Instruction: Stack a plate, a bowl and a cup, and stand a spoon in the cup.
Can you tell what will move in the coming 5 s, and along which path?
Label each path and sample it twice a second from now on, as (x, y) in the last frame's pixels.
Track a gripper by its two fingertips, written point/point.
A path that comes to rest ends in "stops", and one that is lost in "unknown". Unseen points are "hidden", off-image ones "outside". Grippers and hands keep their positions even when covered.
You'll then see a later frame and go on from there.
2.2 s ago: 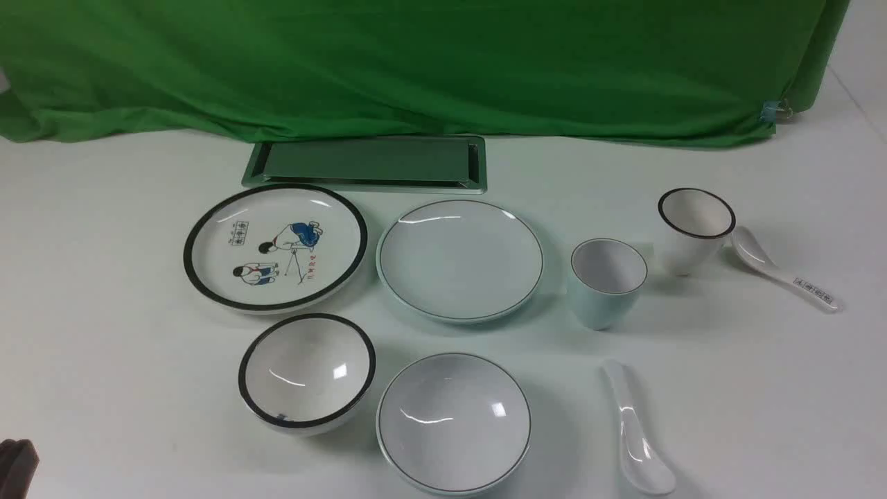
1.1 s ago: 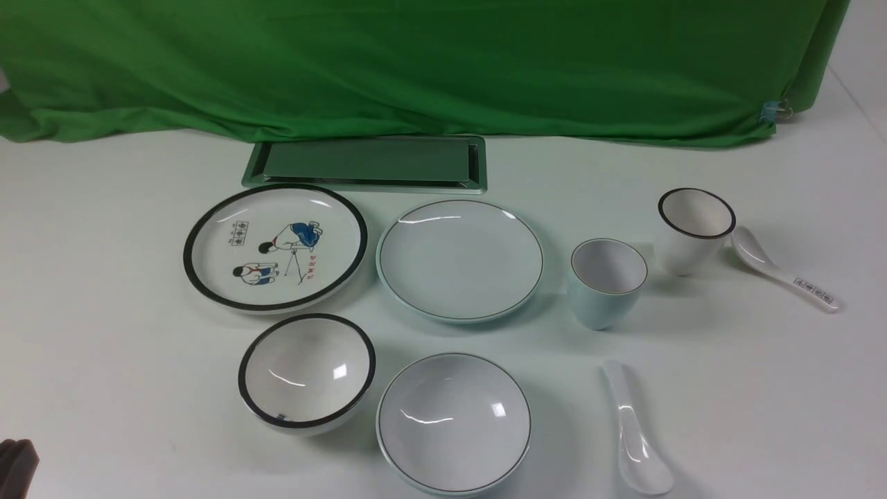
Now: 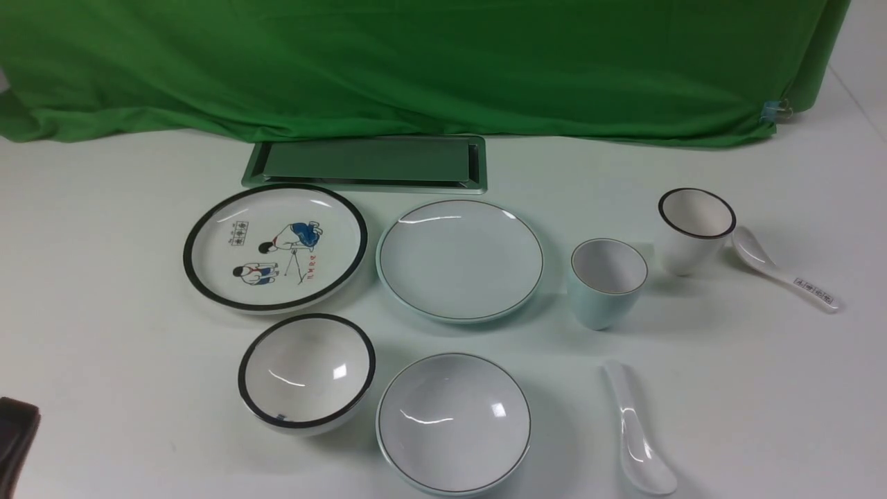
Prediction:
pale blue bowl: (453, 424) (453, 424) (453, 424) (453, 424) (455, 424) (465, 360) (474, 256) (468, 239) stops
robot's left gripper: (23, 413)/(23, 412) (21, 342)/(22, 342) (164, 326)/(165, 326) (385, 313)/(389, 317) (411, 351)/(445, 391) (436, 361)/(438, 363) (421, 194)/(424, 195) (424, 226)/(427, 227) (408, 189)/(446, 197) outside (241, 125)/(241, 125)
robot's right gripper: outside outside outside (770, 421)/(771, 420) (798, 355)/(799, 353) (793, 345)/(794, 343) (775, 311)/(776, 310) (749, 319)/(750, 318) (700, 269)/(730, 246) (597, 253)/(637, 229) (586, 266)/(622, 241)

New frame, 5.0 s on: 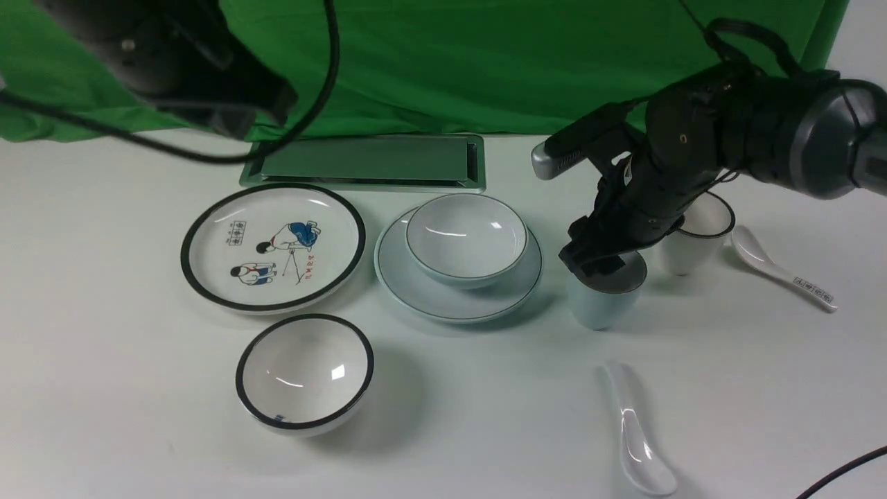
pale blue cup: (607, 283) (538, 239) (470, 195) (472, 226) stops
plain pale ceramic spoon: (636, 431) (636, 431) (636, 431) (636, 431) (636, 431) (636, 431) (636, 431) (604, 230) (499, 94) (476, 151) (463, 184)
robot's left gripper: (241, 125)/(241, 125) (190, 161)/(190, 161) (160, 143)/(161, 143) (160, 136)/(161, 136) (160, 135)/(161, 136) (161, 133)/(162, 134) (161, 133)/(162, 134) (163, 133)/(164, 134) (186, 150)/(187, 151) (203, 169)/(203, 170) (174, 178)/(175, 179)
robot's right gripper: (586, 266)/(622, 241) (605, 219)/(611, 214) (490, 180)/(497, 177) (490, 212)/(499, 207) (539, 175)/(580, 150) (620, 356)/(666, 331) (595, 395)/(637, 378) (567, 182)/(584, 176) (496, 19)/(514, 16) (456, 116)/(472, 112) (467, 81)/(494, 74)

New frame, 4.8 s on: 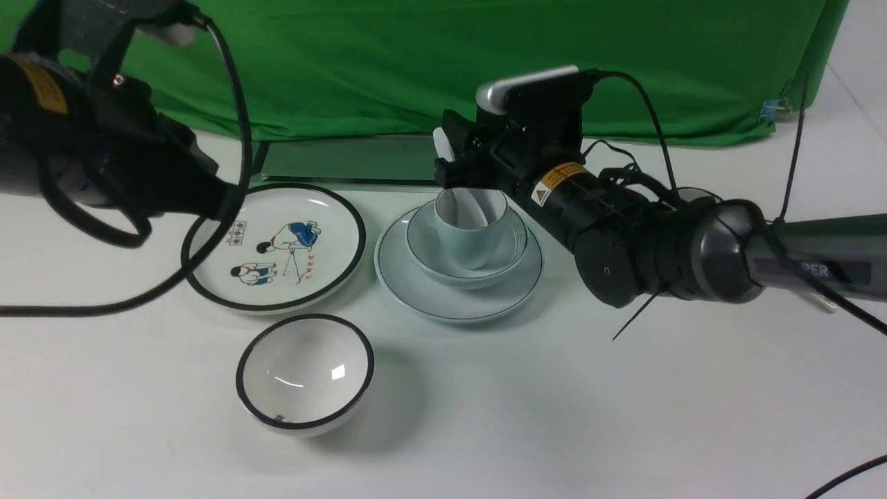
robot's left gripper: (202, 171)/(203, 172) (82, 273)/(83, 273) outside outside outside outside outside outside outside outside (17, 448)/(19, 448)
robot's right gripper: (448, 117)/(481, 109) outside (867, 36)/(871, 34) outside outside outside outside outside outside outside outside

